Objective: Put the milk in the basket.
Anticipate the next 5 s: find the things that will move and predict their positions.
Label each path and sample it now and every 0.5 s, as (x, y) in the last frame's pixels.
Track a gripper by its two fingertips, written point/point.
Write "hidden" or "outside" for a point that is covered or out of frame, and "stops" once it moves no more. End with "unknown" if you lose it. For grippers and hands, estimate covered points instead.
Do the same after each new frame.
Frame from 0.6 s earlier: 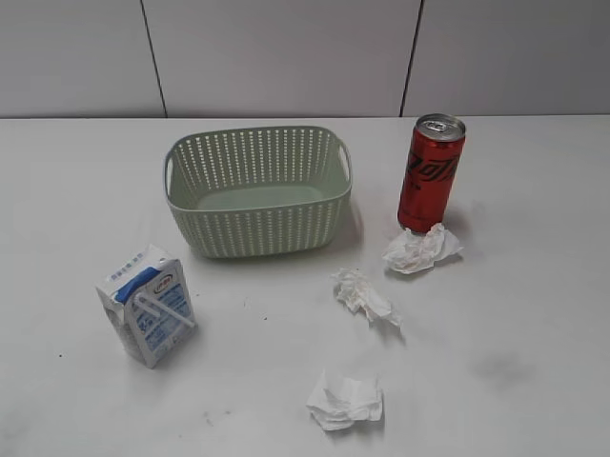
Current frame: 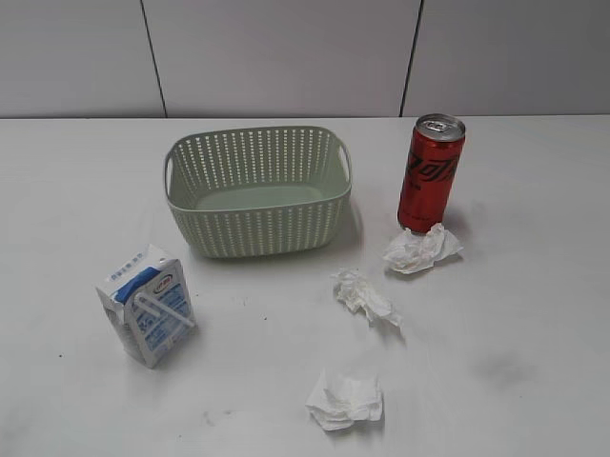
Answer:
blue and white milk carton: (148, 307) (148, 307) (148, 307) (148, 307) (145, 308) (139, 311) (133, 313) (162, 167) (198, 175) (234, 184) (241, 186)
robot's left gripper: outside outside outside/(12, 177) (74, 243)/(119, 283) (115, 269)/(156, 306) (131, 294)/(162, 323) (126, 306)/(146, 324) (148, 153)/(171, 169) (214, 101)/(236, 115) (232, 184)/(250, 197) (226, 172)/(261, 197)

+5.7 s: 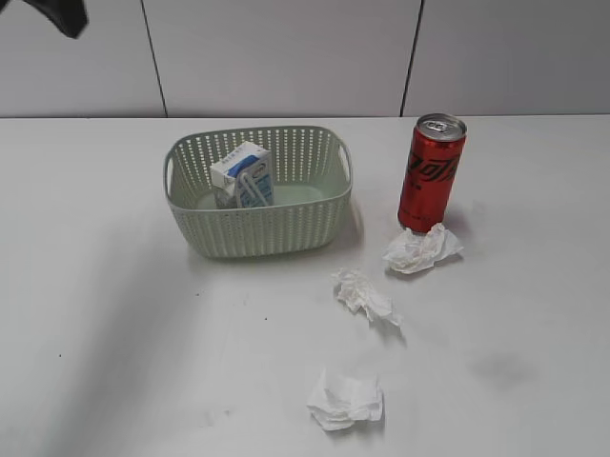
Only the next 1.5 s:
robot's left gripper: (11, 8)/(74, 31) outside outside outside

